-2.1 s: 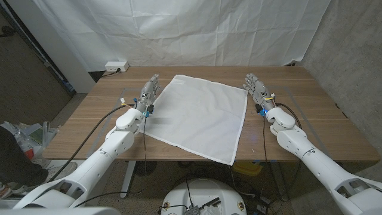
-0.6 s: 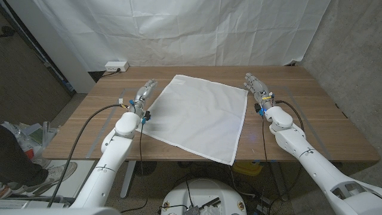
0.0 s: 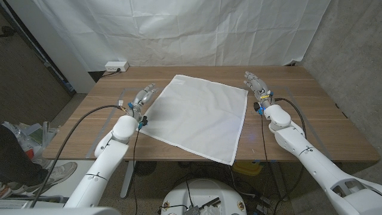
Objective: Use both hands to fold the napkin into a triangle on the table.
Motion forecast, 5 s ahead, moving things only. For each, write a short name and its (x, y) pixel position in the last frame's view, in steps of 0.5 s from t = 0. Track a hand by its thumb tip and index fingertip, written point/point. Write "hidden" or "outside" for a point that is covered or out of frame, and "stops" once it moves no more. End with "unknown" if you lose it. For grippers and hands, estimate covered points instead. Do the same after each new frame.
left robot hand: (156, 90)/(154, 84) (159, 97)/(155, 91) (158, 104)/(155, 99) (158, 108)/(154, 104) (157, 112)/(153, 109) (156, 116)/(153, 113) (157, 116)/(152, 113) (157, 114)/(151, 113) stops
right robot hand: (244, 81)/(246, 72) (244, 80)/(245, 71) (243, 78)/(243, 70) (244, 76)/(244, 69) (243, 74)/(246, 68) (242, 72)/(248, 67) (241, 73)/(250, 69) (242, 75)/(252, 72) (241, 81)/(252, 76) (241, 86)/(252, 80) (241, 89)/(251, 84)

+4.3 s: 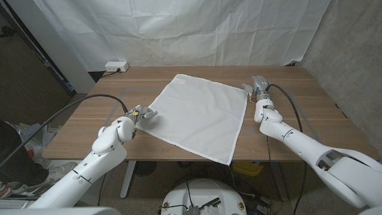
right robot hand: (241, 84)/(252, 79) (241, 87)/(251, 83) (242, 91)/(251, 86) (241, 94)/(249, 90) (242, 94)/(247, 90) (241, 94)/(244, 90) (239, 88)/(242, 85) (236, 83)/(240, 81) (233, 79)/(237, 78) (229, 77)/(232, 76) (222, 75)/(225, 74)
human hand on the left: outside outside (49, 63)/(47, 67) (48, 63)/(46, 66) (47, 65)/(44, 67) (38, 69)/(35, 73) (35, 71)/(33, 75) (35, 72)/(33, 76) stops

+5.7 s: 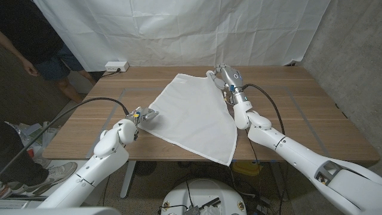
white cloth napkin: (193, 114) (192, 115) (189, 115) (188, 116) (186, 117) (184, 117) (182, 118) (180, 118) (177, 119) (175, 120) (174, 121)
left robot hand: (159, 113)/(151, 111) (158, 113)/(150, 111) (158, 113)/(150, 111) (158, 113)/(150, 111) (158, 113)/(150, 111) (157, 113)/(149, 111) (157, 112)/(149, 111) (156, 113)/(149, 111) (156, 113)/(148, 112) (155, 114)/(147, 112) (150, 115)/(143, 113)
right robot hand: (210, 73)/(214, 72) (202, 73)/(206, 72) (194, 72)/(199, 72) (187, 72)/(192, 72) (180, 73)/(184, 73) (171, 75)/(176, 75) (163, 78)/(167, 76) (154, 82)/(158, 79) (149, 86)/(153, 84) (149, 91)/(153, 88) (152, 93)/(156, 90)

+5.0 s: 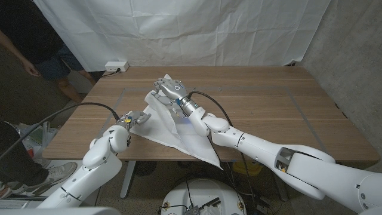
white cloth napkin: (174, 121) (173, 121) (172, 122) (171, 122) (170, 123) (169, 124) (167, 126) stops
left robot hand: (150, 115)/(143, 113) (143, 113)/(133, 111) (133, 111)/(123, 108) (126, 107)/(116, 102) (120, 102)/(109, 96) (118, 102)/(107, 96) (117, 104)/(105, 98) (117, 105)/(104, 100) (119, 105)/(106, 99) (121, 103)/(109, 98) (124, 101)/(111, 95)
right robot hand: (152, 93)/(156, 90) (152, 94)/(157, 91) (151, 100)/(155, 96) (148, 109)/(152, 105) (145, 119)/(148, 114) (139, 122)/(142, 118) (132, 125)/(135, 120) (126, 127)/(130, 120) (122, 128)/(129, 116) (125, 122)/(130, 109) (128, 116)/(132, 102)
human hand on the left: (39, 73)/(38, 76) (40, 73)/(39, 76) (40, 73)/(39, 76) (40, 73)/(38, 76) (39, 73)/(38, 76) (39, 73)/(38, 76) (40, 73)/(39, 76) (41, 73)/(40, 76) (37, 70)/(36, 74) (14, 53)/(17, 63) (14, 45)/(8, 48)

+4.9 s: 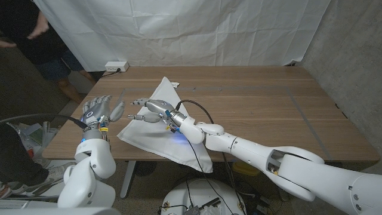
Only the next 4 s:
left robot hand: (124, 101)/(111, 96) (125, 101)/(113, 95) (126, 101)/(115, 95) (126, 102)/(118, 97) (127, 103)/(118, 98) (128, 103)/(118, 98) (129, 101)/(119, 97) (130, 99)/(121, 95) (130, 97)/(122, 93)
right robot hand: (127, 116)/(132, 103) (130, 110)/(133, 98) (133, 106)/(135, 94) (139, 104)/(141, 93) (147, 103)/(149, 93) (153, 102)/(155, 92) (158, 97)/(160, 88) (163, 90)/(165, 83) (168, 82)/(169, 78)
human hand on the left: (15, 45)/(8, 48) (9, 47)/(2, 49) outside (28, 44)/(20, 51) (33, 45)/(26, 52) (52, 42)/(45, 49) outside outside outside

